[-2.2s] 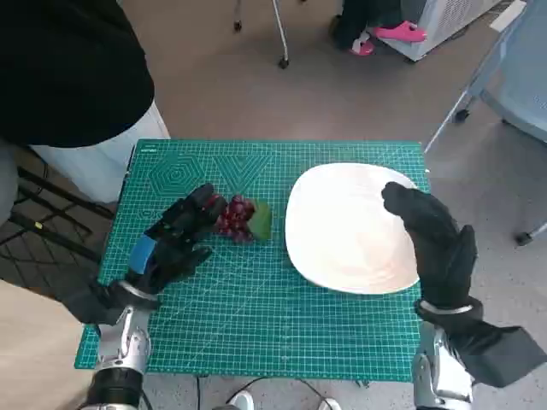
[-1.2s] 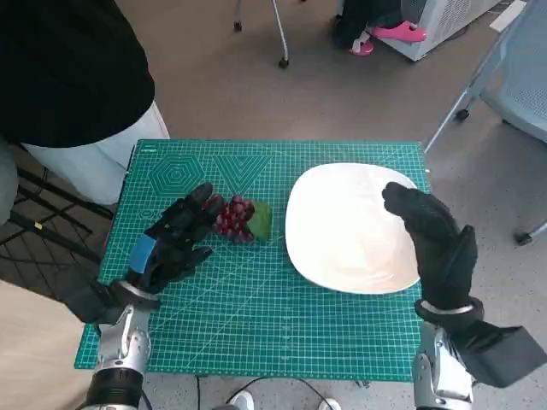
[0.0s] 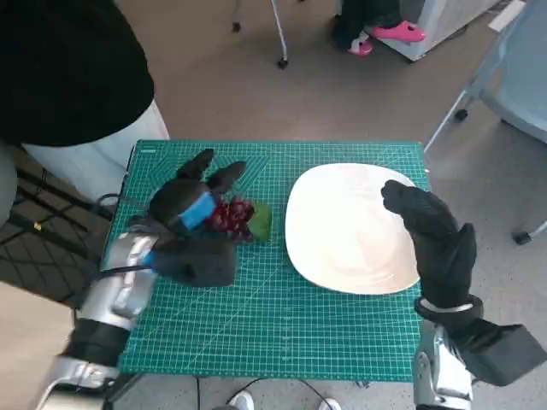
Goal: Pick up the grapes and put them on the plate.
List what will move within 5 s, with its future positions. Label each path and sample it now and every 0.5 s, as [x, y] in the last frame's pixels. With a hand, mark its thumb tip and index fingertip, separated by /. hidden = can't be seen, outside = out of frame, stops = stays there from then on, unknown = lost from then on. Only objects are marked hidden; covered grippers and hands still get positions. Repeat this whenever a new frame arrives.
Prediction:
bunch of red grapes with green leaf: [229, 219] [229, 219] [229, 219] [229, 219] [229, 219] [230, 217] [231, 216] [232, 215] [232, 214] [233, 211] [236, 202]
left black-gloved robot hand: [224, 241]/[244, 165] [232, 244]/[257, 179] [236, 242]/[251, 190] [235, 240]/[249, 190] [234, 239]/[246, 190] [234, 234]/[247, 190] [234, 232]/[248, 190] [235, 231]/[249, 190] [235, 230]/[249, 189] [236, 226]/[250, 185] [237, 217]/[252, 169]
right black-gloved robot hand: [468, 225]/[389, 184] [472, 226]/[392, 185] [476, 229]/[396, 187] stops

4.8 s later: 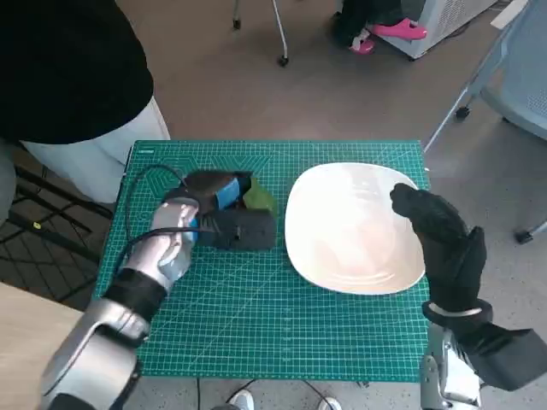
bunch of red grapes with green leaf: [234, 207] [238, 194] [241, 190] [270, 196] [315, 198] [336, 203] [357, 208] [363, 216] [358, 227] [353, 237] [352, 239]
left black-gloved robot hand: [237, 221]/[251, 178] [238, 210]/[254, 156] [240, 206]/[256, 149] [268, 212]/[289, 156] [312, 215]/[339, 161] [334, 219]/[363, 169] [357, 223]/[387, 176] [360, 226]/[391, 175] [351, 227]/[380, 167] [342, 229]/[370, 160] [306, 222]/[314, 145]
right black-gloved robot hand: [478, 228]/[397, 187] [478, 226]/[397, 185] [476, 228]/[396, 187] [478, 229]/[397, 187] [485, 233]/[404, 189] [494, 243]/[414, 194] [503, 252]/[424, 200] [504, 255]/[426, 202] [500, 254]/[421, 202] [495, 253]/[417, 202] [492, 249]/[414, 201]

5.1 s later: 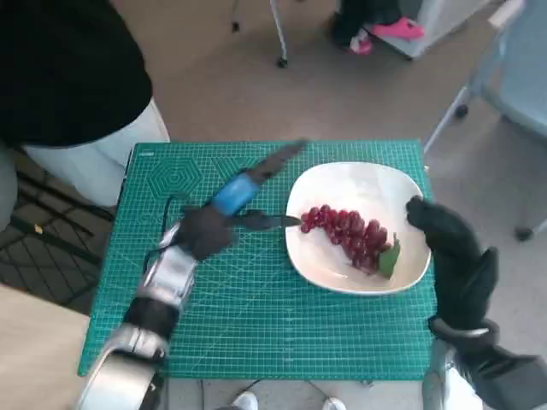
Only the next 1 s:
left black-gloved robot hand: [300, 221]/[305, 143] [229, 228]/[228, 151] [207, 242]/[202, 163]
right black-gloved robot hand: [491, 249]/[414, 201] [489, 243]/[410, 194] [478, 238]/[401, 193]

